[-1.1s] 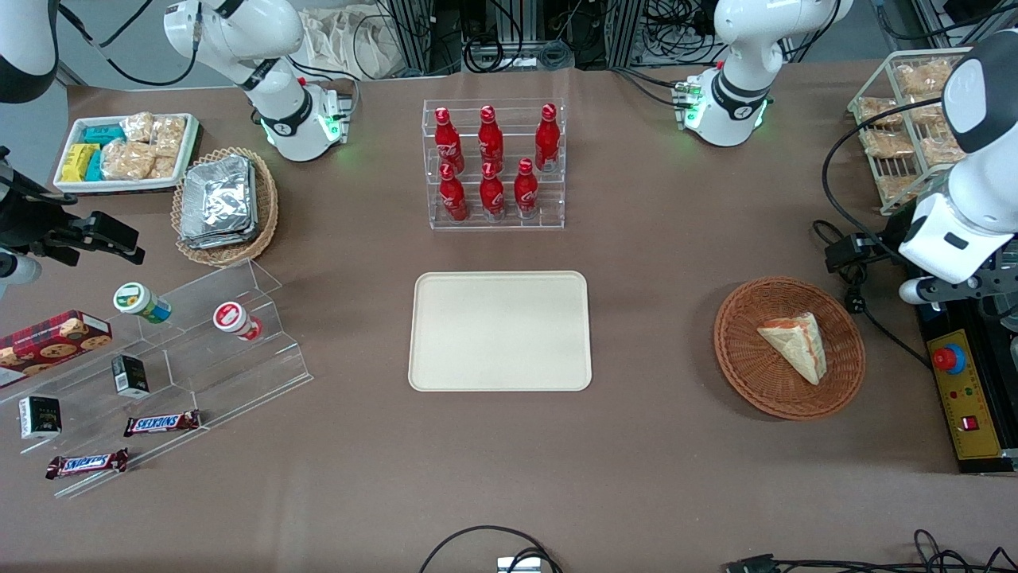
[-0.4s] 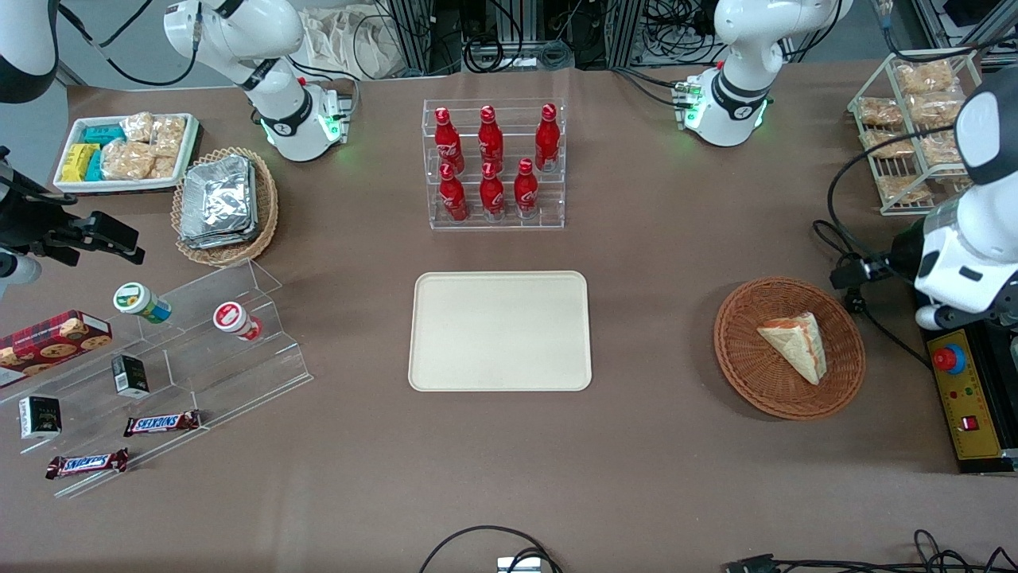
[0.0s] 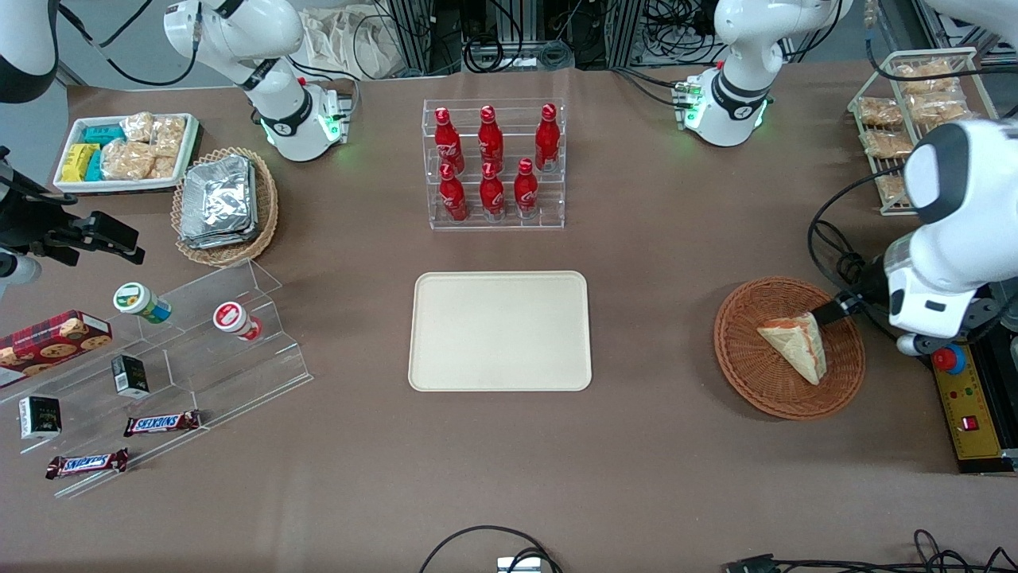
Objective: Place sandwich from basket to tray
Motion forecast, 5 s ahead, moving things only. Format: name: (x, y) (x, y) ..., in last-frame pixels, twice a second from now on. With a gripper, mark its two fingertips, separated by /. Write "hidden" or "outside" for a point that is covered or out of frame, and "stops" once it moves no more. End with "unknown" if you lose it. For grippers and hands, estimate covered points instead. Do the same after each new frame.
triangular sandwich: (797, 344) (797, 344) (797, 344) (798, 345) (803, 343) (781, 332) (686, 327) (592, 341) (564, 348) stops
gripper: (819, 314)/(863, 289) (806, 337)/(836, 308) (792, 343)/(819, 314) (784, 341)/(806, 318) (801, 337)/(812, 327) (795, 315)/(805, 311) (686, 293)/(697, 293) (573, 320)/(583, 319) (555, 332)/(564, 331) (559, 332)/(567, 331) (547, 330)/(584, 329)

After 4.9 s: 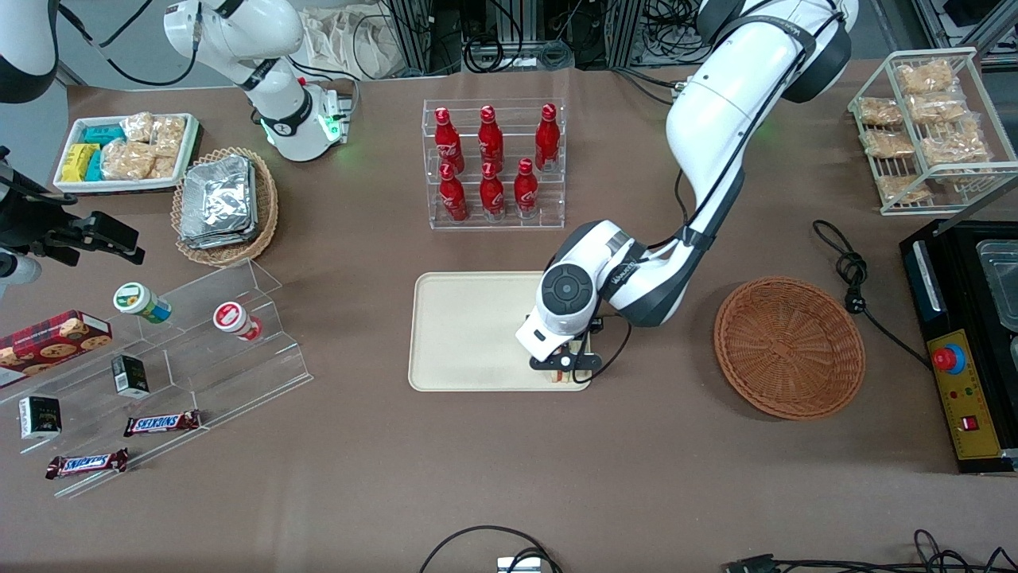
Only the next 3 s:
gripper: (549, 332)/(579, 331) (551, 319)/(596, 317) (590, 282)/(639, 283) (692, 253)/(746, 253) (794, 264)/(852, 254) (812, 267)/(870, 254) (809, 263)/(866, 251)

